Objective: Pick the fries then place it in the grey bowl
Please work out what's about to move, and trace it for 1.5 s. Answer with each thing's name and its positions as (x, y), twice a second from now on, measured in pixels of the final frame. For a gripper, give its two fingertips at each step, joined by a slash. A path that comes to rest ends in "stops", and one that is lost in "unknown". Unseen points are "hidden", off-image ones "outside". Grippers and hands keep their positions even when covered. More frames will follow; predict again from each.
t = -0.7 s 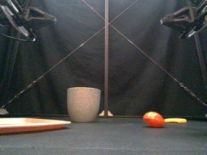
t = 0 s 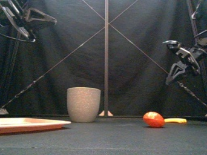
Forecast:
left gripper: (56, 21)/(56, 23) (58, 24)/(57, 26) (58, 27)/(57, 29) (58, 30)/(57, 32)
right gripper: (167, 84)/(169, 84) (176, 95)/(168, 88) (177, 107)/(168, 103) (178, 119)/(169, 117)

